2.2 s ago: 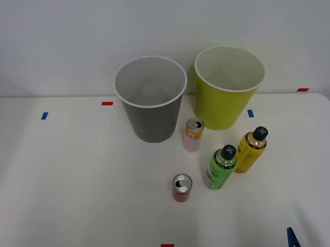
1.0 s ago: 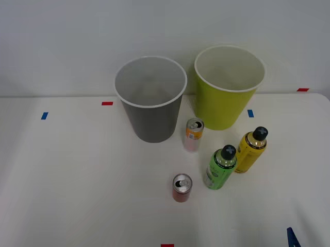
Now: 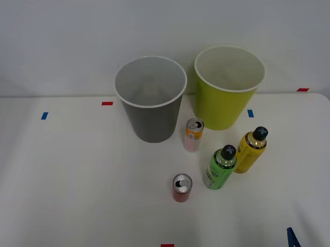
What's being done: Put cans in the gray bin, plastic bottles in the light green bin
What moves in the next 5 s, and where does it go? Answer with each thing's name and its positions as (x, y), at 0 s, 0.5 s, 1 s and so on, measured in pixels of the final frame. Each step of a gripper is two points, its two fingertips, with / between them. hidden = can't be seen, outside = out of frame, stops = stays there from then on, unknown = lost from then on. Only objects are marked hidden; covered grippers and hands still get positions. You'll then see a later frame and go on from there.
green plastic bottle: (220, 168) (220, 168) (220, 168) (220, 168) (220, 168) (220, 168) (220, 168) (217, 166) (213, 164) stops
robot's right gripper: (292, 233)/outside (292, 233)/outside (292, 233)/outside (280, 234)/(318, 233) (263, 219)/(299, 215) (254, 197)/(291, 193) (244, 175)/(278, 171) (234, 155)/(266, 154) (229, 145)/(261, 142) (229, 142)/(261, 138) (229, 143)/(260, 139)

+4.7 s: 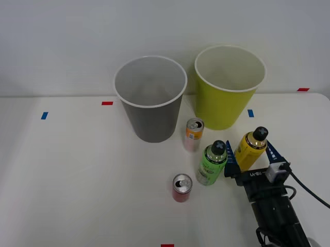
yellow plastic bottle: (250, 151) (248, 151) (250, 152) (258, 157) (276, 163) (279, 121) (275, 73) (262, 46) (255, 32) (252, 28) (249, 25)
robot's right gripper: (229, 144)/(261, 140) (235, 142)/(255, 140) (243, 141)/(249, 140) (250, 146)/(257, 145) (269, 150)/(275, 149) (276, 108)/(280, 108) (274, 54)/(279, 55) (262, 17)/(268, 19) (245, 23)/(252, 25) (247, 15)/(254, 16) (245, 11)/(253, 12)

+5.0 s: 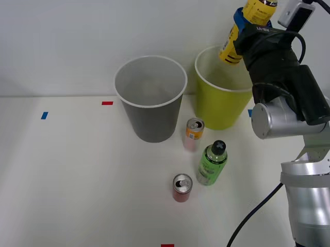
yellow plastic bottle: (249, 25) (225, 80) (228, 96) (229, 98) (223, 99) (220, 99) stops
robot's right gripper: (245, 11)/(253, 12) (232, 7)/(267, 15) (234, 7)/(268, 16) (251, 11)/(285, 21) (270, 60)/(304, 68) (280, 125)/(316, 128) (281, 181)/(326, 184) (273, 211)/(314, 216) (277, 219)/(317, 218) stops

